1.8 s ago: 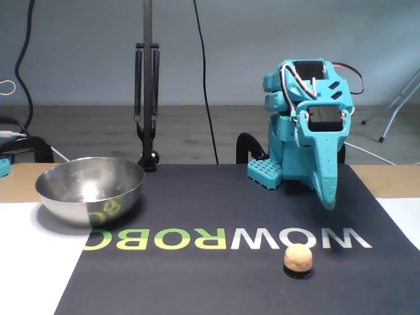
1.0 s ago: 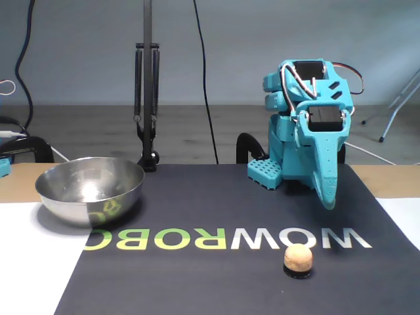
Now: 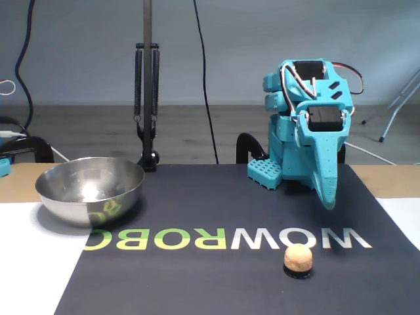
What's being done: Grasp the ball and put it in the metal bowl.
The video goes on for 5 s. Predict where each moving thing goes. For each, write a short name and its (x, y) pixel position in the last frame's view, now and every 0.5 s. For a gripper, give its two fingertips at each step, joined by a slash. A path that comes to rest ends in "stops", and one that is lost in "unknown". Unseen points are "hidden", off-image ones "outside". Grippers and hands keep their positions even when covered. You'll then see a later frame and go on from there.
gripper: (329, 204)/(329, 204) (329, 204)/(329, 204) (329, 204)/(329, 204) (329, 204)/(329, 204) (329, 204)/(329, 204) (328, 198)/(328, 198) (325, 165)/(325, 165) (325, 159)/(325, 159) (317, 175)/(317, 175) (312, 175)/(312, 175) (310, 176)/(310, 176)

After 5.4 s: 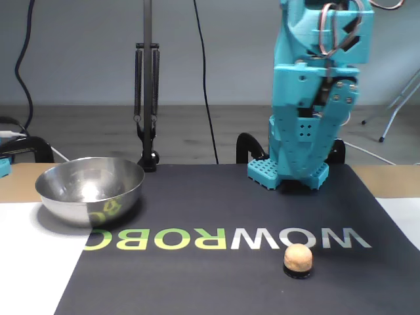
gripper: (301, 177)/(301, 177) (295, 179)/(295, 179) (295, 179)/(295, 179) (290, 214)/(290, 214) (289, 226)/(289, 226) (289, 228)/(289, 228) (287, 233)/(305, 235) (287, 235)/(323, 239) (287, 235)/(322, 239) (287, 239)/(322, 242) (287, 242)/(323, 246)

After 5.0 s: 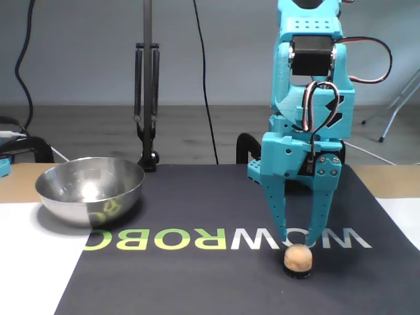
tan ball with black base: (298, 261) (298, 261) (298, 261) (298, 261) (298, 261) (298, 263) (298, 267) (294, 264) (286, 256) (273, 234) (252, 214)
gripper: (287, 242)/(323, 246) (287, 241)/(338, 247) (287, 248)/(339, 254) (286, 254)/(337, 260) (286, 256)/(337, 262) (286, 256)/(336, 262) (286, 262)/(330, 268) (282, 262)/(326, 268) (274, 252)/(319, 260) (268, 231)/(310, 241) (251, 213)/(277, 219)

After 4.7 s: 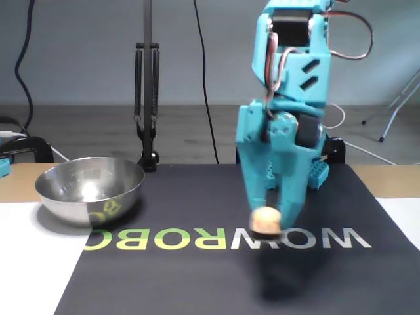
tan ball with black base: (266, 224) (243, 207) (224, 187) (194, 164) (151, 151) (113, 135) (87, 141) (66, 156) (83, 180) (109, 190) (108, 187)
gripper: (261, 224)/(299, 232) (244, 207)/(259, 210) (231, 188)/(224, 180) (203, 167)/(183, 150) (157, 155)/(127, 137) (123, 139)/(90, 120) (102, 141)/(67, 124) (73, 159)/(36, 145) (89, 184)/(53, 177) (121, 192)/(85, 193) (120, 191)/(85, 191)

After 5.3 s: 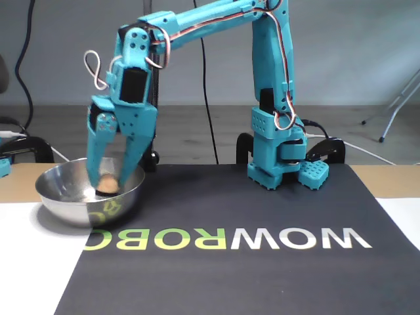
tan ball with black base: (107, 186) (105, 184) (104, 183) (102, 182) (99, 180) (99, 180) (99, 180) (99, 182) (102, 188) (111, 194) (116, 197)
gripper: (115, 187)/(79, 186) (113, 186)/(77, 185) (113, 186)/(77, 185) (112, 184)/(72, 183) (108, 182)/(68, 179) (108, 182)/(68, 179) (108, 182)/(68, 179) (108, 182)/(68, 179) (108, 179)/(52, 175) (108, 179)/(52, 174) (108, 181)/(69, 178)

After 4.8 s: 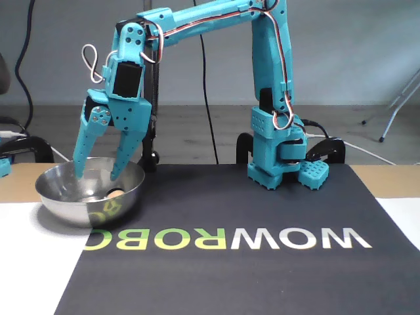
gripper: (108, 179)/(52, 174) (108, 180)/(100, 180) (109, 179)/(108, 179) (109, 179)/(109, 179) (128, 175)/(128, 175) (176, 170)/(176, 170) (257, 186)/(257, 186) (342, 195)/(342, 195) (372, 201)/(372, 201) (368, 190)/(368, 190) (359, 184)/(359, 184)

